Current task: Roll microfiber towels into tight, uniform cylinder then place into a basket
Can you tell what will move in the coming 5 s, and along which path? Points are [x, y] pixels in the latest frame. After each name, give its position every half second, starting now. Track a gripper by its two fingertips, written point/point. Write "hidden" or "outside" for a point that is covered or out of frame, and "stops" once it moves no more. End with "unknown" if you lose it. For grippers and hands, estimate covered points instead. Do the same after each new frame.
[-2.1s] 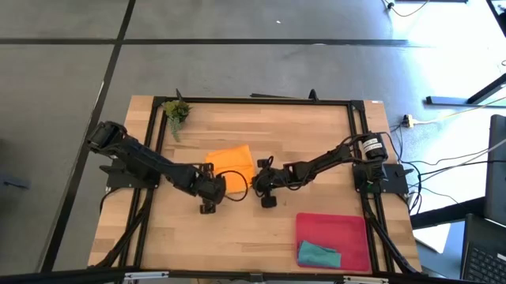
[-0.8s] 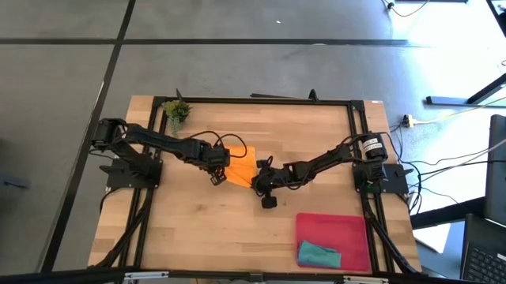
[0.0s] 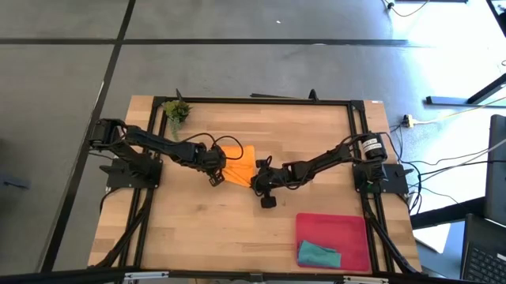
robot's left gripper: [214, 166]/[214, 166] [214, 167]/[214, 167] [214, 166]/[214, 166] [214, 167]/[214, 167] [213, 170]/[213, 170] [211, 182]/[211, 182] [210, 189]/[210, 189] stops
robot's right gripper: [251, 188]/[251, 188] [249, 188]/[249, 188] [245, 178]/[245, 177] [247, 159]/[247, 159] [250, 162]/[250, 162] [251, 182]/[251, 181] [246, 174]/[246, 174] [243, 169]/[243, 169] [243, 168]/[243, 167] [248, 171]/[248, 171] [250, 176]/[250, 175]

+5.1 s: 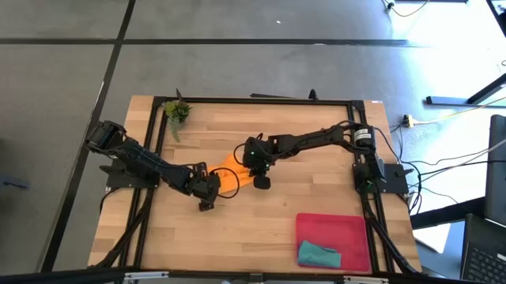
orange microfiber towel: [231, 175] [230, 178] [230, 181] [229, 179] [229, 177] [226, 181] [225, 180] stops
robot's left gripper: [213, 187]/[213, 187] [212, 188]/[212, 188] [209, 190]/[209, 190] [208, 190]/[208, 190] [208, 190]/[208, 190] [206, 194]/[206, 194] [205, 195]/[205, 195] [200, 192]/[200, 192] [201, 189]/[201, 191] [192, 183]/[192, 187] [202, 193]/[202, 198]
robot's right gripper: [250, 176]/[250, 175] [250, 178]/[250, 177] [253, 190]/[253, 189] [245, 180]/[245, 179] [244, 176]/[244, 175] [237, 180]/[237, 179] [239, 178]/[239, 178] stops

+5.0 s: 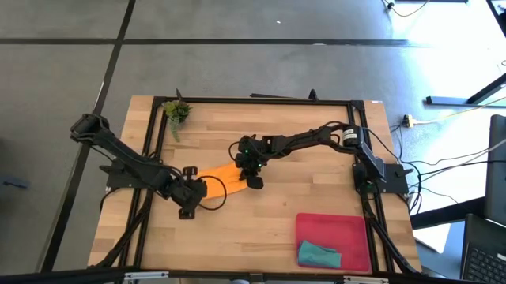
robot's right gripper: [241, 179]/[241, 179] [241, 179]/[241, 179] [241, 179]/[241, 179] [241, 179]/[241, 179] [241, 180]/[240, 178] [238, 178]/[237, 171] [245, 175]/[243, 167] [244, 190]/[240, 183] [245, 189]/[242, 182] [244, 188]/[241, 183] [243, 185]/[243, 185]

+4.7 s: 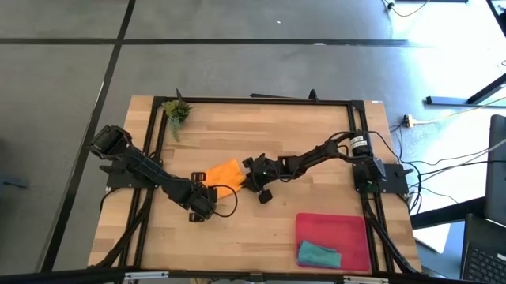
orange microfiber towel: [224, 179] [225, 179] [226, 177] [226, 176] [227, 174] [230, 171] stops
robot's left gripper: [204, 198]/[204, 198] [205, 202]/[205, 202] [207, 200]/[207, 200] [207, 189]/[207, 189] [205, 181]/[205, 181] [206, 173]/[206, 173] [213, 160]/[213, 160] [216, 159]/[216, 159] [216, 158]/[216, 158] [211, 162]/[211, 162] [215, 154]/[215, 154]

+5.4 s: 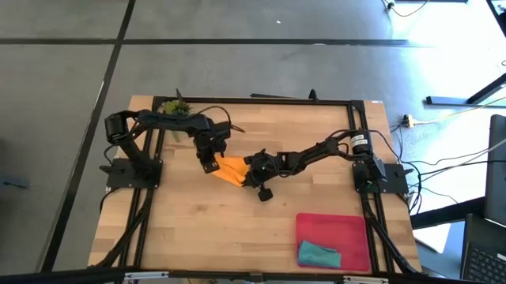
orange microfiber towel: [231, 170] [234, 174] [237, 177] [238, 177] [238, 176] [243, 170] [244, 170] [245, 168] stops
robot's left gripper: [208, 166]/[208, 166] [207, 179]/[207, 179] [217, 166]/[217, 166] [223, 162]/[223, 162] [225, 163]/[225, 163] [222, 164]/[222, 164] stops
robot's right gripper: [245, 189]/[245, 189] [247, 197]/[247, 197] [248, 198]/[248, 198] [248, 198]/[248, 197] [248, 196]/[248, 196] [252, 185]/[252, 185] [249, 182]/[249, 182] [248, 168]/[248, 168] [253, 160]/[253, 159] [255, 162]/[255, 161] [255, 164]/[256, 162]

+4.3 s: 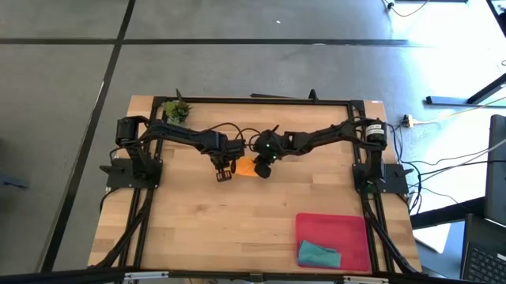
robot's right gripper: [254, 161]/[254, 161] [255, 163]/[256, 161] [255, 165]/[257, 161] [259, 160]/[260, 156] [265, 167]/[266, 162] [249, 182]/[249, 177] [250, 172]/[251, 167] [249, 173]/[249, 168] [252, 180]/[251, 175] [259, 173]/[259, 168] [256, 178]/[256, 172]

